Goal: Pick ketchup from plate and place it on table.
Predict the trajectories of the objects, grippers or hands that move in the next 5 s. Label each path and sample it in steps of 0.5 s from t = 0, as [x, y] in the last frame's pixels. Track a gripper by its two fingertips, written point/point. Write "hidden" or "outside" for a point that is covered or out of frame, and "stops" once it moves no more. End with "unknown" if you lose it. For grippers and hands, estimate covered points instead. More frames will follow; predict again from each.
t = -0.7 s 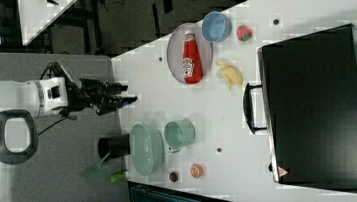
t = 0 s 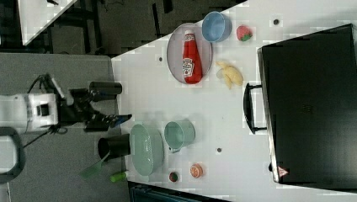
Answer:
red ketchup bottle: [191, 59] [191, 59] [191, 59] [191, 59] [191, 58] [190, 57] [186, 59] [178, 67] [185, 80] [193, 94] [201, 108]
black robot gripper: [132, 116]/[120, 120] [164, 100]/[155, 101] [190, 83]/[182, 81] [194, 67]/[186, 64] [196, 63]/[188, 61] [198, 60]/[190, 58] [196, 61]/[189, 59] [189, 69]/[181, 67] [196, 84]/[188, 82] [204, 98]/[196, 97] [213, 112]/[204, 112]

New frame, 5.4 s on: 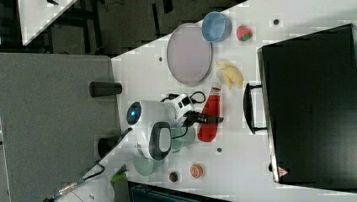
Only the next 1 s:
black robot gripper: [223, 119]/[214, 119] [203, 101]/[189, 95] [188, 88]/[171, 78]

